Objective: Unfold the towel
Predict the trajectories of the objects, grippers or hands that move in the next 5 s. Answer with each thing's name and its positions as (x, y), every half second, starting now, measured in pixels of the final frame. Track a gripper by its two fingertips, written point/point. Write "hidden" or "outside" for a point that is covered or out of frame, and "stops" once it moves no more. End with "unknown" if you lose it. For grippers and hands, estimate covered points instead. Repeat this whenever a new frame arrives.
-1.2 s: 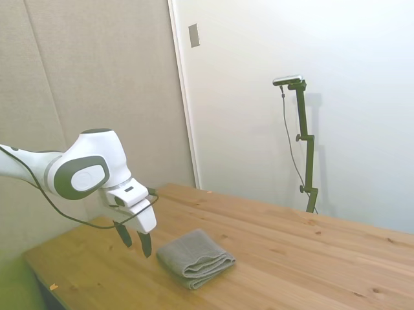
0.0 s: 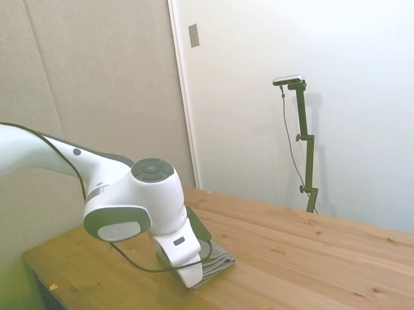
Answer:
gray towel: (196, 258) (196, 258) (196, 258) (196, 258) (196, 257) (194, 249) (189, 245) (186, 244) (184, 245) (184, 247) (184, 249)
gripper: (189, 283)/(174, 258) (188, 279)/(173, 255) (193, 279)/(178, 255) (192, 275)/(184, 263) (196, 255)/(194, 251) (188, 205)/(188, 205) (163, 204)/(163, 204) (153, 203)/(153, 203) (146, 204)/(146, 204) (139, 209)/(137, 209) (144, 216)/(135, 215)

